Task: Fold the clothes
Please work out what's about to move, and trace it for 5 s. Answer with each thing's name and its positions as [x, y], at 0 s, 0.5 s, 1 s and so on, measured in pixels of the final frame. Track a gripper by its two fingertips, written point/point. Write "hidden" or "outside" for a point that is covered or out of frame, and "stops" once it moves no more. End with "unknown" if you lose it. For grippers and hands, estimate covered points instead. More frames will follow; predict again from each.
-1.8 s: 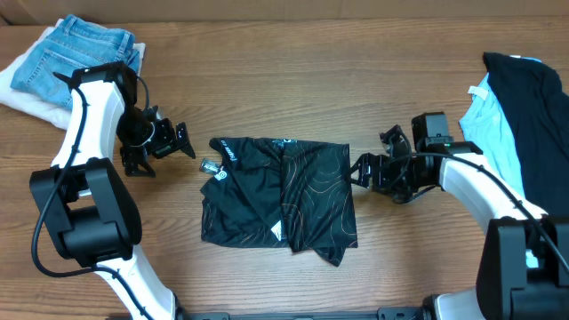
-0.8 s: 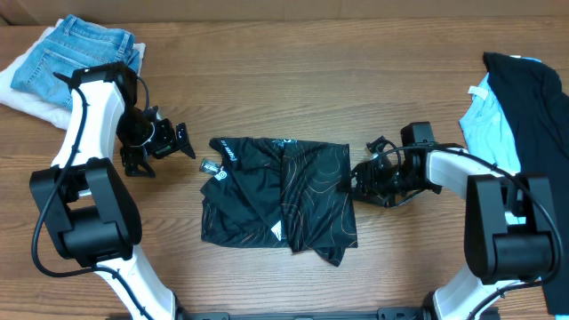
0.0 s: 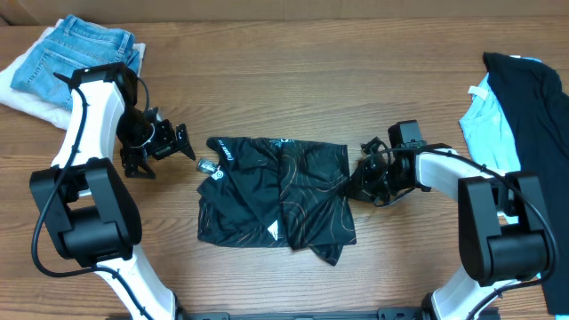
black patterned shirt: [276, 195] [321, 184] [351, 175] [361, 172] [363, 172] [363, 172] [363, 173] [364, 173] [352, 174] [294, 173] [251, 167]
robot's left gripper: [156, 178]/[194, 158] [156, 178]/[193, 158] [156, 177]/[193, 157] [156, 176]/[193, 157] [193, 160]/[225, 143] [270, 163]/[298, 155] [277, 186]/[305, 175] [303, 182]/[327, 174] [300, 183]/[300, 183] [236, 178]/[236, 178] [193, 155]/[193, 155]
robot's right gripper: [341, 193]/[341, 193] [386, 182]/[387, 182] [413, 158]/[413, 158] [414, 151]/[436, 163] [414, 141]/[449, 164] [414, 141]/[450, 165] stops

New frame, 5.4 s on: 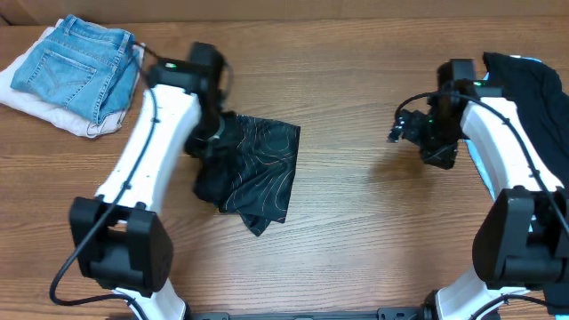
black patterned shirt: [250, 169] [265, 173] stops
robot's left gripper: [227, 154]/[227, 154] [275, 167]/[281, 167] [282, 182]/[282, 182] [224, 151]/[251, 146] [196, 162]/[219, 151] [208, 163]/[226, 153] [210, 165]/[228, 153] [212, 161]/[228, 150] [212, 165]/[230, 153] [220, 168]/[224, 165] [218, 152]/[221, 150]

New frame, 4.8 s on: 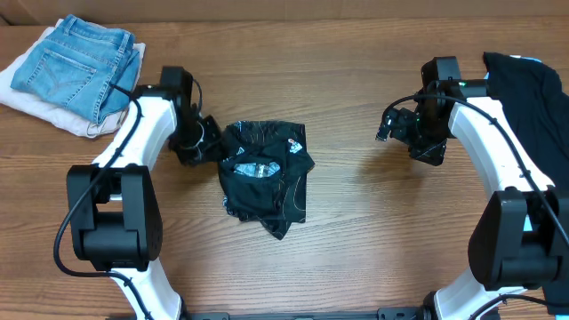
black patterned shirt: [264, 172] [264, 172] [267, 174] [267, 174] [271, 175] [277, 176] [283, 178] [288, 179] stops
robot's left gripper: [219, 157]/[221, 155] [220, 150]/[222, 148] [261, 131]/[261, 130] [270, 127]/[270, 127] [283, 121]/[283, 121] [299, 125]/[301, 124] [314, 142]/[323, 139] [332, 138]/[353, 134] [331, 140]/[358, 136] [320, 145]/[349, 143] [308, 133]/[339, 132]
robot's right gripper: [377, 140]/[414, 156] [377, 139]/[414, 156] [377, 139]/[414, 155] [377, 139]/[414, 155] [377, 138]/[414, 154] [377, 139]/[414, 155] [377, 139]/[414, 156] [377, 140]/[414, 156] [377, 140]/[414, 157] [382, 138]/[419, 155] [395, 137]/[431, 156]

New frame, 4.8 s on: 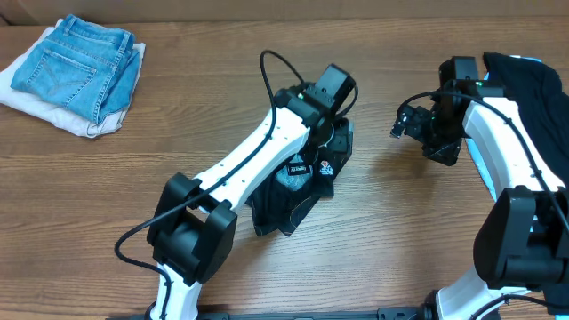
robot's left gripper: [317, 145]/[345, 144] [271, 149]/[301, 147] [258, 172]/[283, 171] [267, 190]/[282, 186] [269, 196]/[273, 195] [264, 212]/[274, 210] [251, 204]/[265, 202] [227, 192]/[267, 184] stops
robot's right gripper: [392, 137]/[429, 156] [394, 137]/[430, 157] [393, 137]/[428, 157] [393, 137]/[428, 156] [393, 137]/[428, 156] [392, 136]/[428, 155] [380, 134]/[412, 155] [328, 150]/[353, 158] [310, 161]/[328, 165] [316, 164]/[323, 166] [347, 155]/[348, 155]

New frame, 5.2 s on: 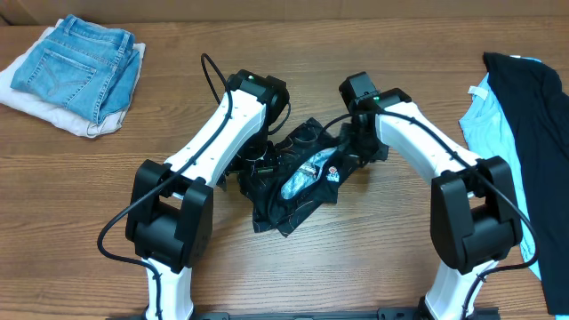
black patterned shirt: [296, 176] [295, 176] [294, 176] [293, 176] [293, 176] [293, 176] [293, 176] [295, 178] [299, 182] [306, 191] [306, 196]
robot's left gripper: [225, 189]/[268, 183] [227, 187]/[269, 180] [206, 183]/[248, 171] [197, 180]/[238, 168] [197, 179]/[238, 167] [198, 178]/[239, 165] [197, 185]/[238, 173] stops
robot's right gripper: [353, 156]/[363, 158] [338, 157]/[373, 165] [316, 172]/[344, 183] [324, 185]/[335, 190] [342, 198]/[342, 198] [327, 185]/[343, 192] [317, 176]/[331, 183] [323, 186]/[328, 189] [337, 193]/[338, 194] [348, 206]/[359, 210] [300, 210]/[327, 213]

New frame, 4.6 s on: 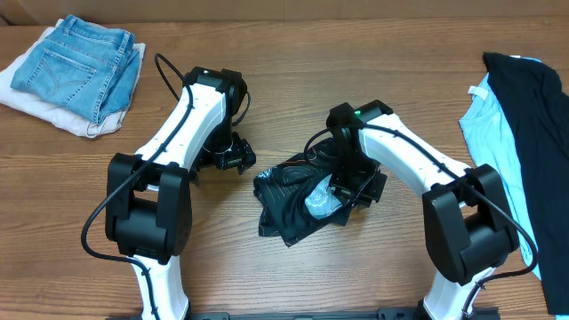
black patterned shirt: [308, 193] [306, 196] [305, 199] [305, 200] [305, 200] [305, 200] [306, 198] [308, 196] [310, 193] [297, 190] [274, 188]
robot's left gripper: [198, 185]/[238, 172] [196, 184]/[237, 172] [171, 185]/[211, 169] [169, 185]/[209, 169] [169, 185]/[209, 169] [169, 184]/[209, 168] [199, 177]/[211, 173] [259, 182]/[259, 182] [280, 192]/[280, 192] [277, 201]/[280, 200] [240, 191]/[240, 190]
robot's right gripper: [346, 207]/[358, 211] [289, 215]/[319, 215] [295, 216]/[300, 215] [279, 222]/[280, 222] [281, 226]/[299, 227] [283, 233]/[318, 234] [307, 192]/[330, 195] [348, 183]/[353, 184] [345, 183]/[350, 184] [345, 184]/[349, 185] [344, 179]/[354, 182]

